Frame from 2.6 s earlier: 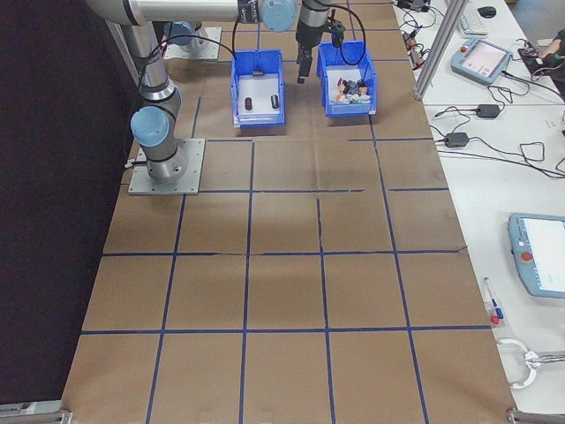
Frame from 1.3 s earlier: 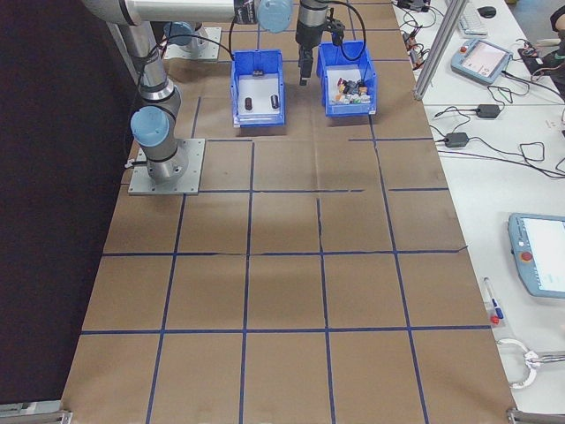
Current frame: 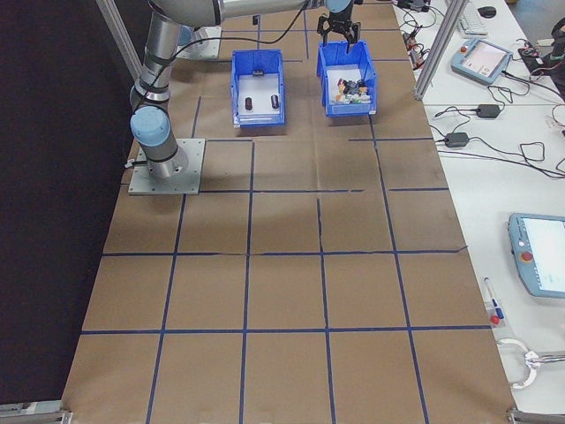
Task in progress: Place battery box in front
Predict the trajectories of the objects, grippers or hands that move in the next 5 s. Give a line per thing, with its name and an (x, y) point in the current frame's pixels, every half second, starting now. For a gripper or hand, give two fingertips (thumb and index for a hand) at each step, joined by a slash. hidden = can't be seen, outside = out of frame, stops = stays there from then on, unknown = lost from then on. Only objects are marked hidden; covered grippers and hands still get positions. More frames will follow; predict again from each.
blue bin with black batteries: (258, 88) (258, 88) (258, 88) (258, 88) (258, 88) (258, 88) (261, 88) (276, 77) (296, 63) (313, 58) (326, 67)
blue bin with colorful buttons: (347, 79) (347, 79) (347, 79) (348, 79) (354, 76) (359, 74) (380, 94) (372, 118) (352, 142) (336, 156) (326, 157)
left gripper: outside outside outside (217, 62)/(239, 62) (221, 68)/(240, 68) (225, 75)/(241, 74) (233, 75)/(240, 74) (249, 63)/(253, 62) (268, 46)/(272, 46) (285, 41)/(289, 41) (299, 51)/(303, 51)
right gripper: (325, 48)/(349, 51) (321, 54)/(344, 56) (316, 60)/(339, 61) (314, 65)/(336, 65) (324, 62)/(337, 62) (333, 60)/(339, 60) (353, 76)/(358, 76) (344, 99)/(348, 99) (322, 123)/(327, 123) (305, 137)/(310, 137) (294, 138)/(299, 138)

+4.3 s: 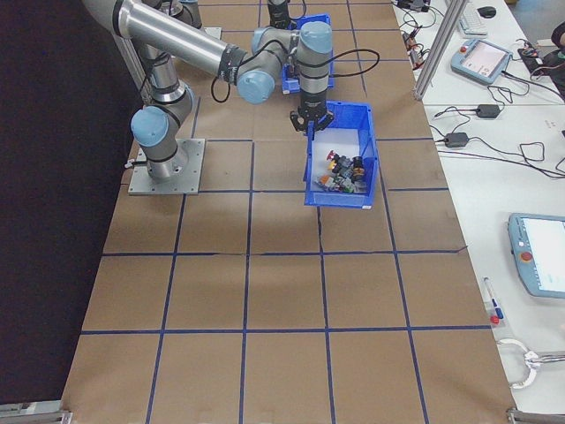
blue bin with black batteries: (307, 55) (320, 63) (334, 71) (345, 79) (344, 84) stops
blue bin with colorful buttons: (341, 155) (330, 156) (320, 157) (310, 158) (307, 159) (297, 156) (288, 141) (279, 125) (274, 113) (274, 105) (273, 98)
left gripper: (279, 37)/(283, 37) (293, 47)/(297, 47) (307, 57)/(311, 57) (319, 66)/(323, 66) (319, 69)/(323, 69) (313, 65)/(330, 65) outside outside outside outside outside
right gripper: (309, 136)/(314, 136) (299, 138)/(304, 138) (289, 139)/(293, 139) (280, 141)/(284, 141) (277, 141)/(282, 141) (266, 139)/(271, 139) (258, 124)/(262, 124) (250, 107)/(254, 107) (246, 96)/(251, 96) (246, 88)/(251, 88) (246, 81)/(251, 81)
human hand: outside outside outside outside outside outside outside (551, 32)/(547, 26) (539, 29)/(534, 23) (517, 24)/(510, 17) (496, 18)/(487, 11)

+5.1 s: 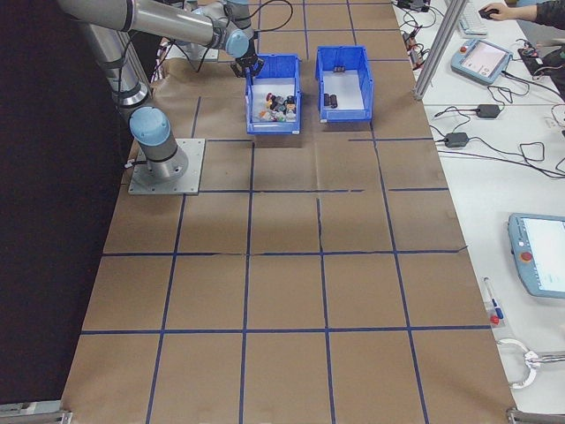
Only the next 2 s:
right gripper: (246, 79)/(251, 79) (254, 71)/(267, 71) (261, 64)/(283, 64) (287, 69)/(298, 64) (320, 79)/(312, 68)

